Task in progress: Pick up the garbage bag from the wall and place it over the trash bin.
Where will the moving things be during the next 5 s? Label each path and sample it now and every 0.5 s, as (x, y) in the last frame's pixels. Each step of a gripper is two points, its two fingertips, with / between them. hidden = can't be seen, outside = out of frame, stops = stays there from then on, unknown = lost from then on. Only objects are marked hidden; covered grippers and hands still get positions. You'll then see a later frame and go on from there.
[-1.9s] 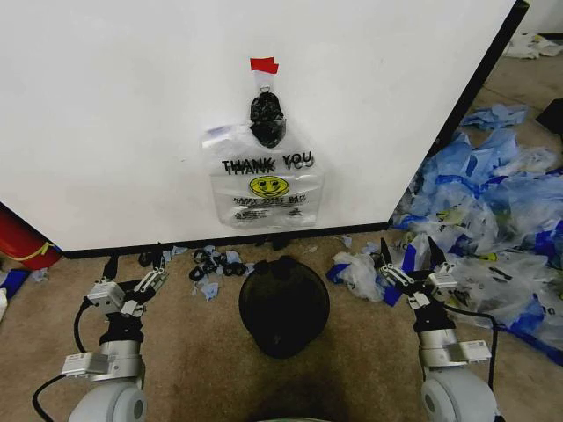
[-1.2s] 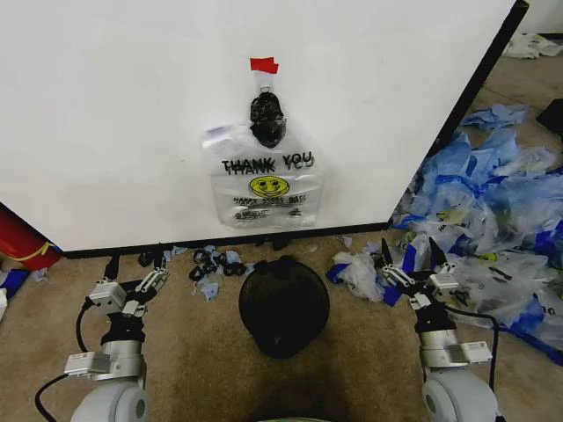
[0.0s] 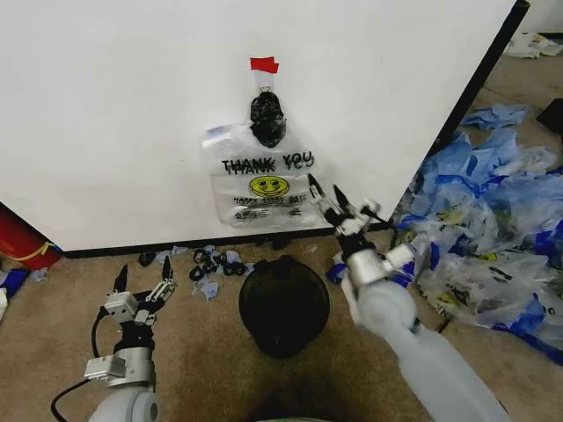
translucent plastic bag with blue handles: (266, 174) (266, 174) (266, 174) (266, 174) (266, 174) (266, 174) (266, 174) (269, 178) (272, 186) (287, 172) (287, 183)
robot's left gripper: (126, 265)/(166, 256) (124, 272)/(164, 262) (124, 272)/(163, 262) (125, 272)/(164, 262) (126, 274)/(164, 264) (127, 276)/(166, 266) (128, 277)/(167, 266) (131, 274)/(169, 264) (134, 272)/(172, 263) (132, 271)/(170, 262) (129, 269)/(167, 260)
robot's right gripper: (337, 187)/(317, 179) (299, 150)/(280, 139) (283, 142)/(263, 130) (272, 137)/(250, 124) (271, 132)/(254, 122) (271, 128)/(267, 125) (270, 130)/(270, 130) (289, 154)/(288, 154) (289, 194)/(289, 194) (287, 219)/(287, 219) (301, 236)/(301, 236)

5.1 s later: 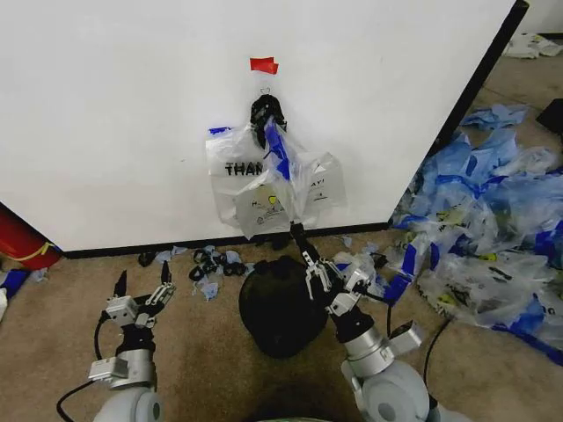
translucent plastic bag with blue handles: (287, 185) (291, 186) (290, 190) (302, 204) (310, 208) (318, 216) (287, 206) (286, 197) (282, 195) (277, 197) (275, 198)
robot's left gripper: (126, 271)/(164, 261) (121, 272)/(160, 262) (118, 271)/(157, 262) (114, 272)/(154, 262) (115, 271)/(154, 261) (115, 269)/(153, 260) (118, 271)/(156, 262) (120, 267)/(158, 258) (146, 225)/(184, 218) (186, 231)/(214, 223) (219, 208)/(241, 195)
robot's right gripper: (301, 238)/(301, 238) (307, 247)/(307, 247) (316, 267)/(316, 267) (322, 288)/(322, 288) (335, 306)/(335, 306) (345, 318)/(345, 318) (322, 281)/(322, 281) (316, 260)/(316, 260) (304, 262)/(304, 263) (286, 270)/(286, 270) (274, 277)/(274, 277)

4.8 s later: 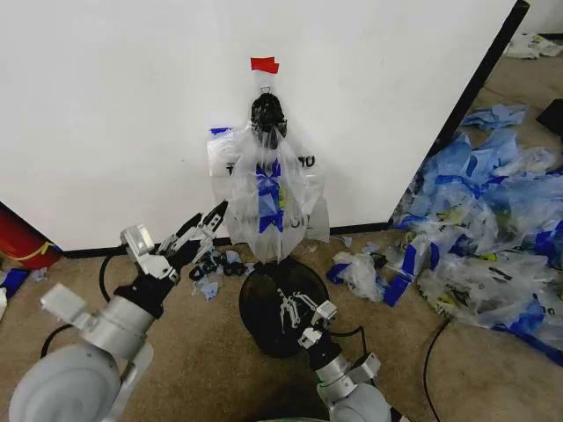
robot's left gripper: (202, 214)/(225, 203) (241, 202)/(261, 186) (270, 196)/(291, 179) (284, 207)/(305, 190) (276, 198)/(299, 184) (261, 199)/(284, 187) (254, 206)/(278, 195) (254, 212)/(274, 204) (258, 213)/(267, 209) (236, 220)/(260, 215) (237, 220)/(256, 215)
robot's right gripper: (276, 276)/(275, 276) (276, 279)/(276, 279) (282, 278)/(282, 278) (271, 284)/(271, 284) (271, 288)/(271, 288) (270, 289)/(269, 289) stops

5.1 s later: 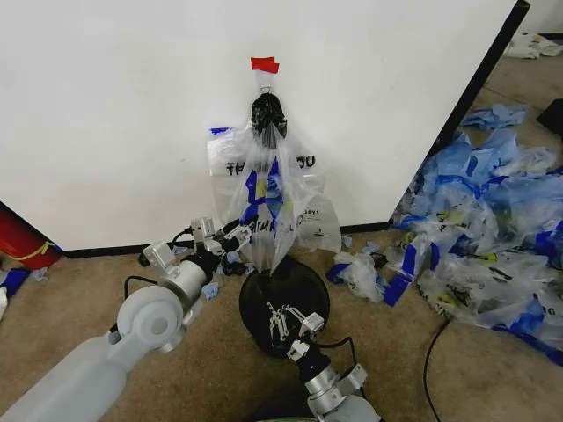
translucent plastic bag with blue handles: (279, 205) (279, 205) (268, 201) (258, 197) (260, 198) (247, 197) (250, 195) stops
robot's left gripper: (239, 220)/(256, 216) (246, 222)/(250, 221) (238, 207)/(238, 207) (217, 197)/(217, 197) (217, 202)/(217, 202) (219, 205)/(219, 205) (232, 204)/(232, 204) (227, 206)/(227, 206) (217, 207)/(218, 207) stops
robot's right gripper: (265, 289)/(265, 289) (266, 290)/(266, 290) (269, 287)/(269, 287) (275, 287)/(275, 287) (290, 290)/(287, 292) (339, 235)/(317, 252) (354, 199)/(317, 220) (303, 194)/(270, 210) (265, 203)/(234, 221) (264, 199)/(237, 213) (258, 201)/(247, 207)

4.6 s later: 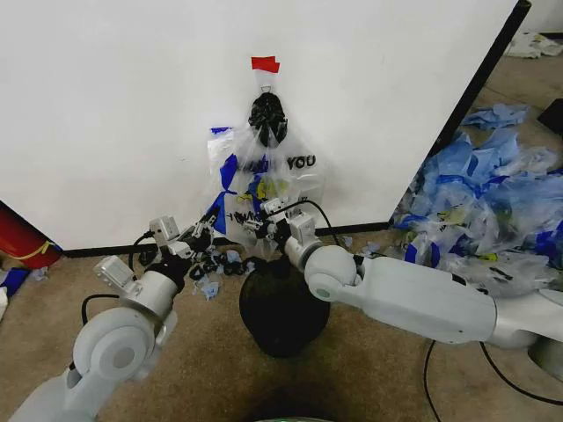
translucent plastic bag with blue handles: (252, 197) (253, 197) (255, 198) (257, 198) (263, 193) (268, 189) (270, 188) (271, 202) (267, 221) (266, 224) (266, 228)
robot's left gripper: (217, 208)/(217, 207) (217, 209)/(217, 209) (217, 212)/(217, 212) (215, 211)/(215, 211) (208, 203)/(208, 203) (201, 194)/(201, 194) (187, 191)/(187, 191) (179, 207)/(179, 207) (179, 227)/(179, 227) (175, 226)/(175, 226) (177, 232)/(177, 232)
robot's right gripper: (262, 199)/(238, 212) (257, 202)/(250, 205) (256, 205)/(255, 205) (264, 195)/(264, 195) (305, 188)/(305, 188) (343, 188)/(343, 188) (348, 183)/(348, 183) (355, 197)/(355, 197) (339, 216)/(339, 216) (338, 211)/(338, 211) (340, 210)/(340, 210)

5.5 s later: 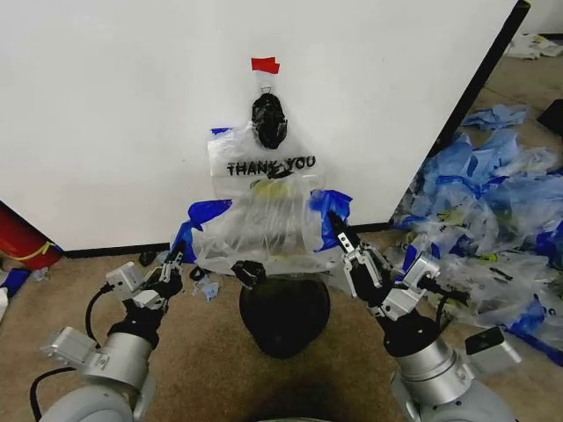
translucent plastic bag with blue handles: (266, 231) (266, 240) (257, 240) (265, 248) (272, 247) (266, 246) (260, 245) (262, 252) (266, 269) (270, 283) (272, 291)
robot's left gripper: (179, 241)/(179, 241) (188, 235)/(188, 235) (183, 232)/(184, 232) (185, 222)/(185, 222) (193, 231)/(193, 231) (193, 230)/(193, 230) (187, 230)/(187, 230) (191, 242)/(191, 241) (202, 263)/(202, 262) (205, 275)/(205, 275) (211, 287)/(211, 287)
robot's right gripper: (340, 210)/(340, 210) (330, 217)/(330, 217) (315, 228)/(315, 228) (327, 221)/(327, 221) (331, 211)/(331, 211) (328, 218)/(328, 218) (315, 226)/(315, 226) (313, 235)/(313, 235) (316, 255)/(316, 255) (325, 271)/(325, 271) (333, 292)/(333, 292)

